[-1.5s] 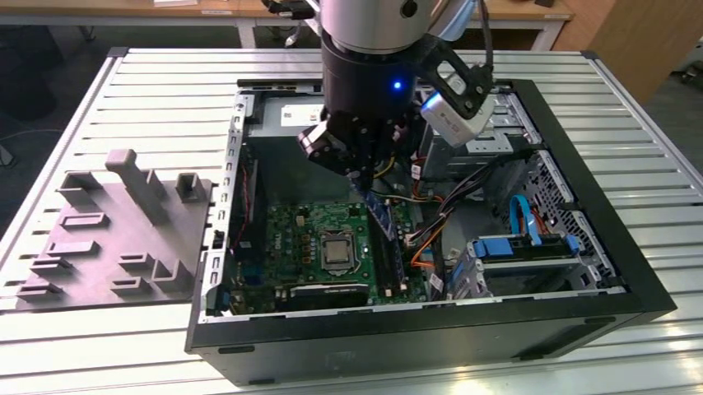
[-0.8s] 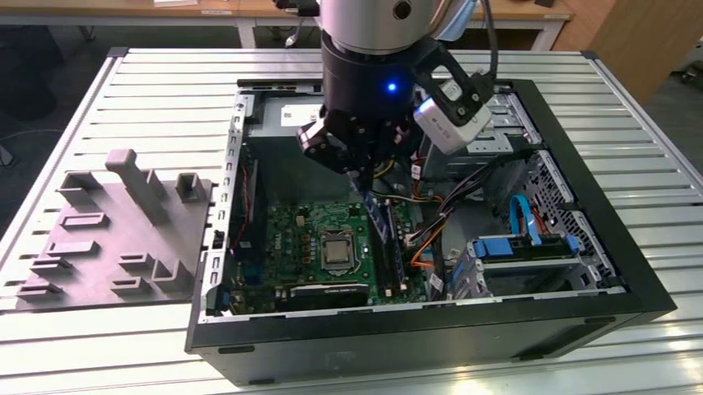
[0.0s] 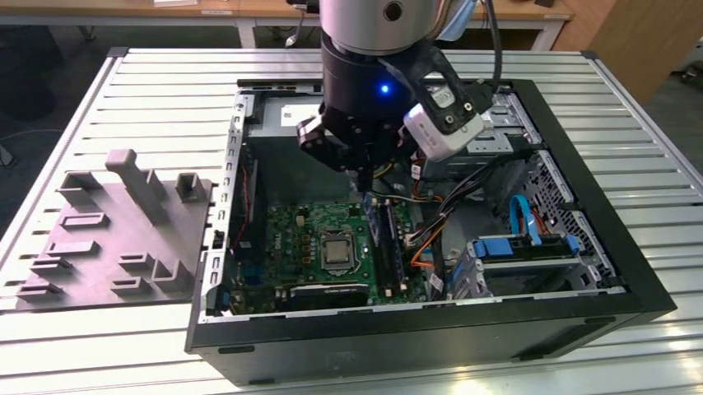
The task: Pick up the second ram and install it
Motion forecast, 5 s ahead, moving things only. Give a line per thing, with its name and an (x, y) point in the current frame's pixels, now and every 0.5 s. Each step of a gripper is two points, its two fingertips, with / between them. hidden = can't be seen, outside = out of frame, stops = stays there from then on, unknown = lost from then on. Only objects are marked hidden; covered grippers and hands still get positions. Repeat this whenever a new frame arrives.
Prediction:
RAM stick: (369, 212) (369, 212) (368, 213) (373, 214) (380, 215) (388, 216) (395, 218) (398, 222) (398, 226) (397, 229) (397, 233)
gripper: (364, 187)/(363, 187) (365, 188)/(363, 188) (365, 188)/(363, 188) (370, 188)/(368, 188) (379, 188)/(378, 188) (388, 188)/(387, 188) (394, 189)/(393, 189) (396, 193)/(395, 193) (397, 197)/(396, 197) (396, 202)/(395, 202) (395, 206)/(394, 206)

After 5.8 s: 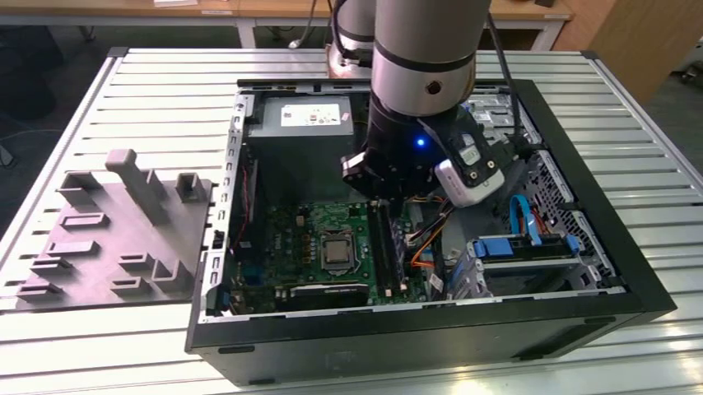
RAM stick: (395, 238) (395, 241) (395, 244) (394, 247) (393, 249) stops
gripper: (394, 213)/(393, 213) (393, 217)/(392, 217) (392, 220)/(391, 220) (392, 223)/(391, 223) (390, 224)/(389, 224) (388, 227)/(387, 227) stops

